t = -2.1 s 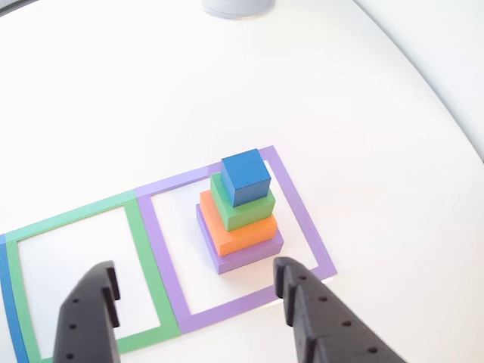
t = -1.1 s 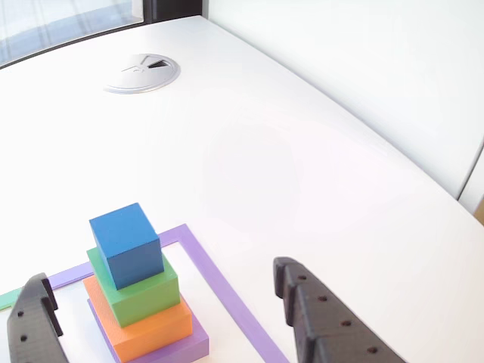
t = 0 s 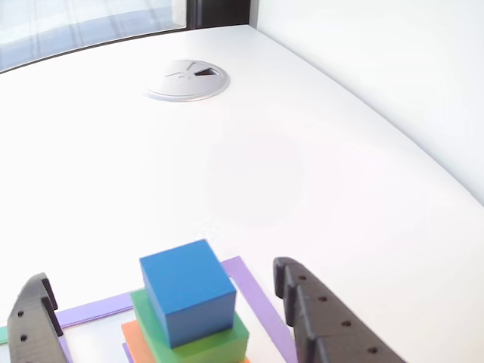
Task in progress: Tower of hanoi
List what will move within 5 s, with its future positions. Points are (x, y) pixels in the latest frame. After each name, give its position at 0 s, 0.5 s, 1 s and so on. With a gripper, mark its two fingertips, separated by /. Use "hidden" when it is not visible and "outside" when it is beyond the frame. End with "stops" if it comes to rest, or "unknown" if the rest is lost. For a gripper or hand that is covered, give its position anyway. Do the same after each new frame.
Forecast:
small blue cube: (188, 293) (224, 272) (233, 275) (236, 275) stops
green block: (189, 326) (220, 308) (231, 312) (240, 324) (253, 319) (283, 228) (316, 179) (350, 192) (365, 201) (430, 207) (464, 199)
black two-finger gripper: (41, 275)/(282, 259) (41, 275)/(282, 259) (123, 264)/(283, 259) (171, 260)/(283, 259) (189, 260)/(284, 260) stops

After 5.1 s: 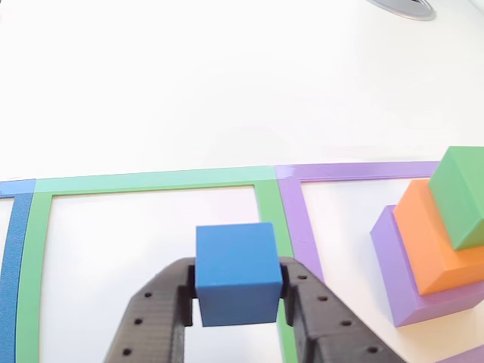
small blue cube: (238, 275) (238, 275) (238, 275) (236, 277) (233, 280) (213, 306) hidden (151, 223) (148, 220) (81, 253) (21, 319)
green block: (470, 197) hidden hidden hidden hidden hidden (399, 232) (308, 150) (271, 153) (208, 150) (172, 176)
black two-finger gripper: (189, 260)/(284, 259) (189, 260)/(284, 259) (189, 260)/(284, 259) (169, 260)/(283, 259) (144, 260)/(282, 259) (127, 263)/(282, 259) (215, 261)/(282, 260) (235, 263)/(281, 260) (235, 263)/(281, 260) (165, 262)/(282, 259) (83, 267)/(282, 259)

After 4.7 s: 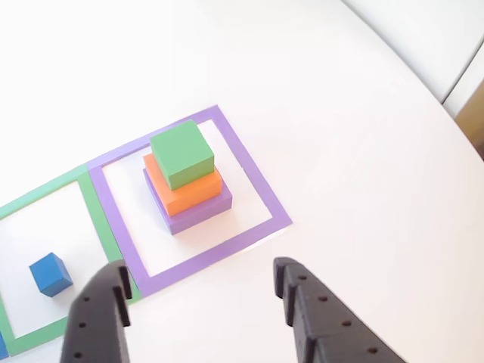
small blue cube: (51, 275) (2, 349) hidden hidden hidden hidden hidden hidden hidden hidden hidden
green block: (181, 154) (166, 191) (170, 221) (174, 252) (178, 277) (194, 287) (218, 282) (223, 274) stops
black two-finger gripper: (119, 262)/(282, 259) (60, 271)/(282, 259) (52, 272)/(282, 259) (45, 274)/(282, 259) (40, 275)/(282, 259) (48, 273)/(282, 259) (103, 266)/(282, 259) (159, 260)/(283, 259) stops

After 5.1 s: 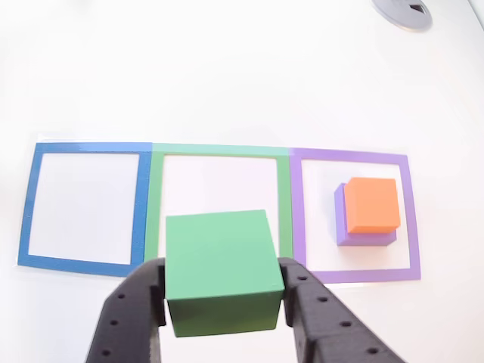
small blue cube: hidden (275, 255) (335, 245) (385, 238) (430, 354) hidden hidden hidden hidden hidden (217, 177)
green block: (223, 274) (223, 274) (223, 273) (223, 272) (223, 273) (223, 272) (223, 273) (221, 273) (192, 314) (136, 240) (81, 162)
black two-finger gripper: (159, 260)/(284, 260) (159, 260)/(284, 259) (159, 260)/(284, 259) (159, 259)/(284, 259) (159, 259)/(284, 259) (159, 259)/(284, 259) (159, 259)/(284, 259) (105, 264)/(282, 259) (156, 261)/(282, 259) (224, 262)/(282, 259) (226, 262)/(281, 259)

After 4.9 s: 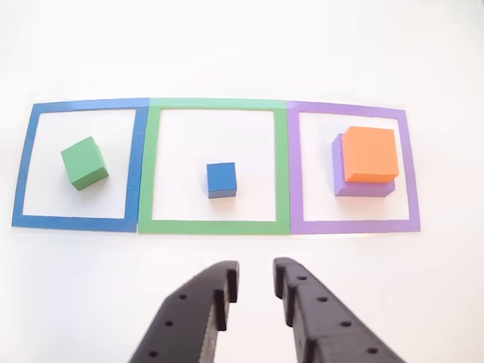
small blue cube: (222, 180) (200, 165) (178, 250) (177, 281) (176, 313) (192, 303) (208, 292) (223, 284) (237, 266) stops
green block: (85, 163) (66, 158) (8, 236) hidden hidden hidden hidden hidden hidden (17, 255) (94, 198)
black two-finger gripper: (232, 262)/(281, 259) (203, 261)/(282, 259) (87, 266)/(282, 259) (68, 270)/(282, 259) (48, 273)/(282, 259) (73, 269)/(282, 259) (98, 265)/(282, 259) (141, 261)/(282, 259) (189, 260)/(283, 259) stops

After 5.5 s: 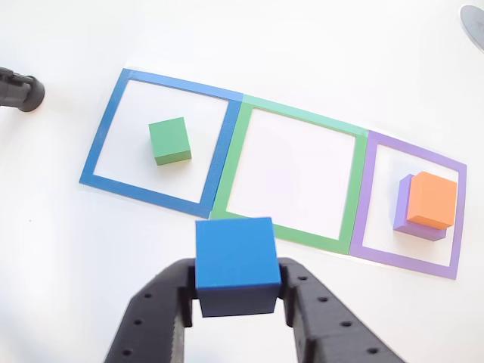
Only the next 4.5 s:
small blue cube: (237, 267) (237, 267) (237, 267) (237, 267) (237, 266) (236, 265) (231, 261) (225, 257) (171, 223) (116, 190)
green block: (170, 141) (186, 211) (202, 281) (214, 293) (225, 290) (233, 288) (228, 289) (224, 290) (174, 246) (123, 201)
black two-finger gripper: (189, 260)/(283, 259) (189, 260)/(283, 259) (189, 260)/(283, 259) (189, 260)/(283, 259) (189, 260)/(283, 259) (182, 260)/(283, 259) (147, 261)/(282, 259) (113, 262)/(282, 259) (174, 263)/(282, 259) (236, 263)/(281, 259)

